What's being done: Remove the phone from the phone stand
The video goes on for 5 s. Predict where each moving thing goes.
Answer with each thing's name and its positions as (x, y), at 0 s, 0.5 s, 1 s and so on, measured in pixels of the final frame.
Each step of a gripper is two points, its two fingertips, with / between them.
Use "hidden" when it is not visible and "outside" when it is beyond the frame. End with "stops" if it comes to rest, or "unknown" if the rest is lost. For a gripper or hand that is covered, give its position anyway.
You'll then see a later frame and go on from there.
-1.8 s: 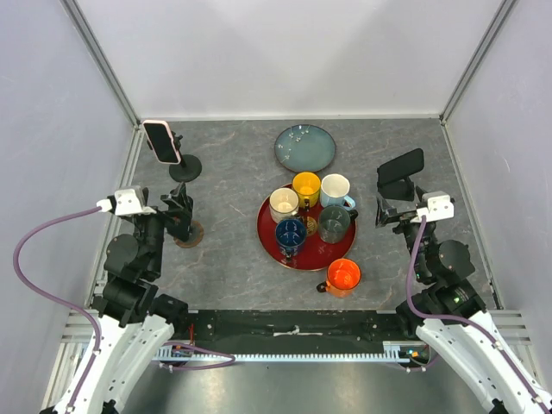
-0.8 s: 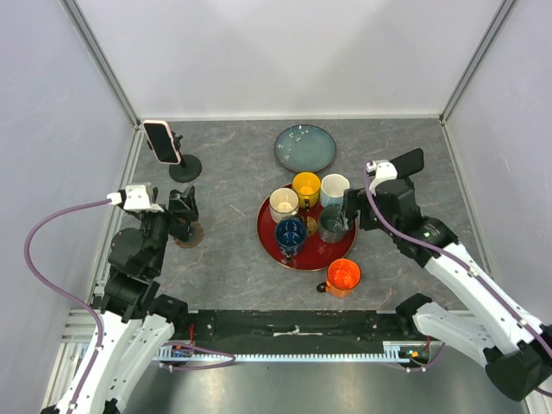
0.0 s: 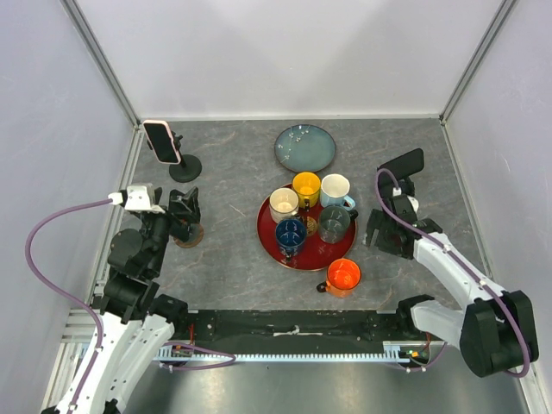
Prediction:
red round tray: (306, 227) (304, 226) (279, 213) (261, 204) stops
cream mug: (284, 205) (283, 204) (261, 188) (246, 177) stops
yellow mug: (306, 189) (305, 188) (285, 177) (272, 169) stops
light blue mug with white inside: (336, 191) (334, 191) (311, 183) (295, 178) stops
dark blue mug: (291, 235) (289, 235) (259, 218) (238, 206) stops
grey mug: (335, 223) (333, 223) (303, 213) (283, 206) stops
orange mug: (342, 278) (342, 278) (342, 278) (342, 278) (342, 278) (347, 275) (383, 261) (422, 258) (432, 258) stops
robot's right gripper: (367, 243)/(396, 252) (350, 253)/(378, 257) (317, 237)/(344, 237) (301, 227)/(327, 226) (288, 249)/(312, 238) (294, 305)/(314, 290) (330, 271)/(358, 270) (374, 238)/(400, 251) (387, 209)/(413, 225) (405, 190)/(421, 210) (404, 174)/(421, 192)

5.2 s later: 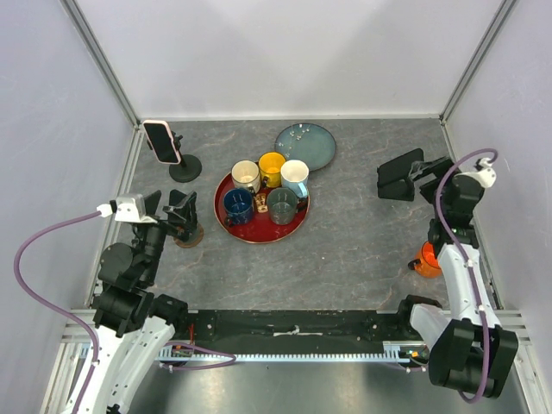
robot's left gripper: (161, 190)/(193, 191) (163, 190)/(195, 193) (163, 191)/(194, 194) (164, 191)/(196, 194) (165, 191)/(197, 193) (166, 191)/(197, 193) (167, 190)/(198, 193) (168, 190)/(199, 193) (168, 190)/(199, 193) stops
robot's right gripper: (417, 163)/(433, 183) (451, 164)/(458, 189) (438, 176)/(437, 195) (412, 170)/(409, 186) (410, 176)/(407, 185) (408, 177)/(406, 181) (414, 174)/(407, 186) (432, 162)/(422, 184) (433, 174)/(438, 197) (399, 178)/(416, 190) (390, 177)/(404, 185)

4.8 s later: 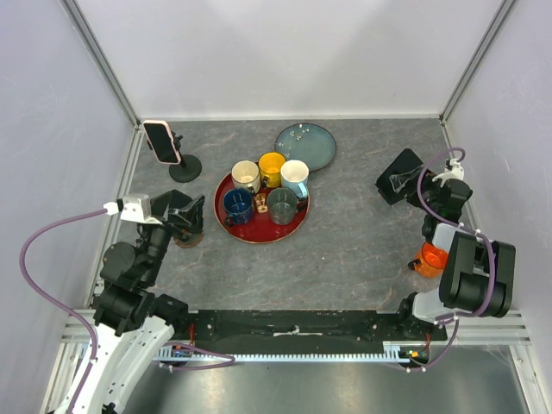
black smartphone: (399, 173) (398, 172) (390, 174) (356, 190) (337, 203) (340, 204) (341, 204) (341, 204) (341, 203) (341, 195) (339, 186)
black folding phone stand: (397, 185) (397, 185) (387, 190) (355, 204) (338, 213) stops
robot's right gripper: (392, 177)/(408, 187) (392, 178)/(399, 182) (387, 184)/(388, 184) (343, 207)/(344, 207) (335, 213)/(343, 211) (340, 205)/(359, 201) (341, 181)/(357, 177) (338, 187)/(350, 182) (342, 188)/(346, 186) (344, 184)/(346, 183) (348, 171)/(350, 170)

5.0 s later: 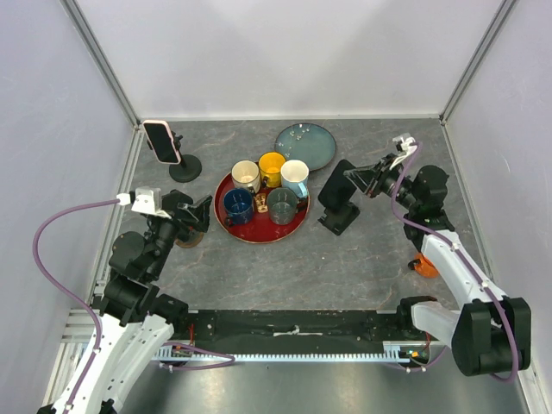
black smartphone: (338, 185) (323, 246) (309, 267) (309, 263) (313, 267) stops
black folding phone stand: (339, 215) (339, 215) (339, 215) (339, 215) (339, 215) (339, 215) (340, 210) (364, 183) (385, 148) (386, 151) (388, 153)
robot's right gripper: (346, 172)/(348, 171) (323, 226)/(324, 225) (312, 249)/(313, 248) (310, 243)/(316, 241) (317, 243)/(334, 242) (321, 231)/(341, 232) (327, 218)/(337, 219) (351, 187)/(353, 187) (373, 145)/(374, 146) (373, 143)/(379, 147) (371, 150)/(387, 160)

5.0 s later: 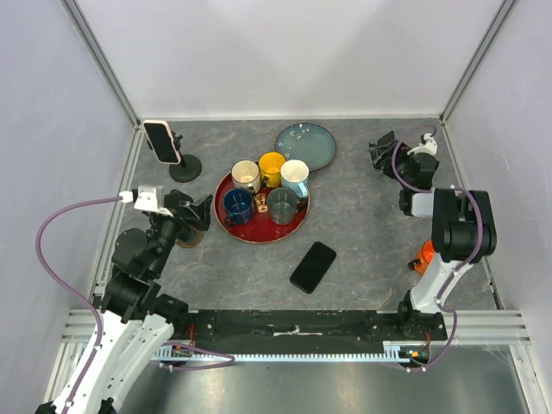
black smartphone: (179, 216) (179, 216) (179, 216) (179, 216) (179, 216) hidden hidden hidden hidden (257, 189) (265, 193)
robot's left gripper: (181, 191)/(210, 194) (171, 202)/(201, 198) (165, 203)/(195, 197) (161, 204)/(192, 197) (168, 202)/(196, 196) (172, 202)/(192, 198) (179, 202)/(184, 201) (182, 192)/(186, 191) (202, 181)/(206, 181) (236, 179)/(240, 179) (257, 185)/(261, 184)
robot's right gripper: (371, 150)/(387, 160) (368, 163)/(388, 171) (319, 199)/(338, 194) (305, 206)/(323, 194) (303, 209)/(322, 197) (302, 210)/(321, 197) (302, 211)/(321, 198) (302, 211)/(321, 198) (300, 213)/(319, 199) (282, 228)/(302, 207) (260, 222)/(287, 202)

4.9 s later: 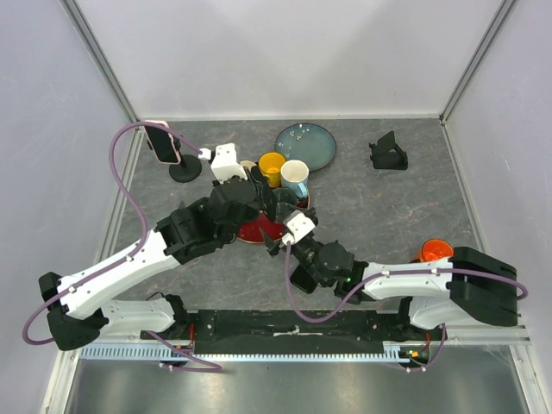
black smartphone: (264, 193) (273, 193) (281, 195) (296, 190) (330, 182) (346, 186) (330, 193) (329, 203) (332, 206) stops
robot's left gripper: (256, 184)/(260, 183) (267, 186)/(271, 186) (268, 186)/(277, 183) (241, 164)/(270, 162) (187, 162)/(216, 156) (172, 190)/(202, 185) (166, 194)/(196, 188) (167, 194)/(197, 189) (170, 194)/(200, 190) (193, 202)/(220, 201) (198, 219)/(223, 216)
robot's right gripper: (261, 225)/(287, 204) (262, 208)/(286, 193) (283, 198)/(285, 197) (295, 202)/(297, 201) (338, 188)/(341, 187) (342, 194)/(343, 195) (325, 197)/(325, 199) (328, 208)/(329, 209) (332, 201)/(349, 212) (351, 195)/(375, 203) (356, 198)/(381, 205)

